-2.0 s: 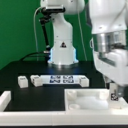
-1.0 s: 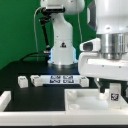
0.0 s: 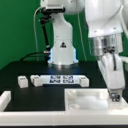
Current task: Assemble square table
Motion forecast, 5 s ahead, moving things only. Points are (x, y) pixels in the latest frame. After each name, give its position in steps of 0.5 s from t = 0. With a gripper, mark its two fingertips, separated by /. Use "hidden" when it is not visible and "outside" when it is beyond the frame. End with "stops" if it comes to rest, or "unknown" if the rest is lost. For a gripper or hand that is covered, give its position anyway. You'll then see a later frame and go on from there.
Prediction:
white table leg: (116, 97) (114, 97) (114, 97) (114, 97) (114, 97) (114, 97) (115, 97) (112, 97) stops
gripper: (111, 93)/(114, 97) (113, 92)/(113, 97) (111, 91)/(124, 98) (103, 94)/(127, 96) (109, 95)/(119, 96) (110, 94)/(116, 97) (114, 93)/(114, 97) (114, 92)/(112, 99) (115, 80)/(113, 87) (114, 77)/(112, 85) (103, 71)/(104, 77)

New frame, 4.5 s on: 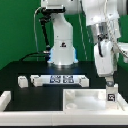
gripper: (114, 77)/(112, 85) (103, 71)/(104, 77) (99, 70)/(107, 74) (90, 73)/(105, 75) (86, 76)/(104, 76) (81, 78)/(98, 75) (84, 80)/(99, 78) (81, 80)/(96, 78) (79, 81)/(94, 80) (77, 80)/(92, 81) (81, 80)/(87, 81)

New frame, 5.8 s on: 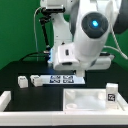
white table leg: (80, 72) (78, 66) (77, 65) (75, 70) (76, 76) (71, 80) (72, 89) (73, 92) (73, 93) (75, 96) (74, 96)
gripper: (76, 72)/(83, 72) (73, 68)/(81, 68) (72, 63)/(81, 63) (68, 71)/(77, 71) (71, 74)/(81, 74) (67, 77)/(77, 77) (66, 86)/(76, 86) (69, 89)/(79, 89) (68, 90)/(78, 90) (70, 94)/(80, 95) (66, 94)/(84, 95)

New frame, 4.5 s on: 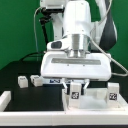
white table leg: (75, 96) (74, 96) (74, 96) (74, 96) (74, 96) (75, 96) (75, 96) (74, 96) (73, 96) (71, 95) (72, 95)
gripper: (70, 94)/(80, 95) (66, 94)/(84, 95) (63, 94)/(86, 95) (62, 91)/(86, 90) (64, 93)/(87, 92) (70, 93)/(81, 93) (70, 93)/(79, 95) (75, 93)/(78, 96) (70, 93)/(90, 96) (51, 93)/(75, 92) (61, 96)/(84, 93)

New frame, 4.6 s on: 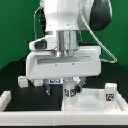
white table leg: (110, 96) (111, 96) (112, 96) (113, 96) (114, 97) (114, 97) stops
white table leg: (70, 94) (72, 95) (74, 95) (73, 96) (74, 96) stops
gripper: (52, 94)/(76, 92) (63, 95)/(86, 92) (63, 94)/(86, 91) (69, 93)/(79, 93) (72, 93)/(79, 95) (81, 95)/(83, 99) (74, 91)/(84, 97) (66, 92)/(87, 94) (66, 94)/(81, 93) (69, 94)/(79, 94) (73, 94)/(77, 97)

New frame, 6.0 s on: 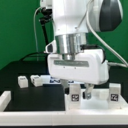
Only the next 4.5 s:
gripper: (69, 94)/(85, 98) (66, 95)/(90, 95) (69, 95)/(84, 96) (71, 95)/(78, 97) (75, 94)/(75, 98) (76, 94)/(74, 98) (76, 93)/(73, 98) (79, 87)/(73, 97) (87, 76)/(84, 84) (90, 77)/(87, 84)

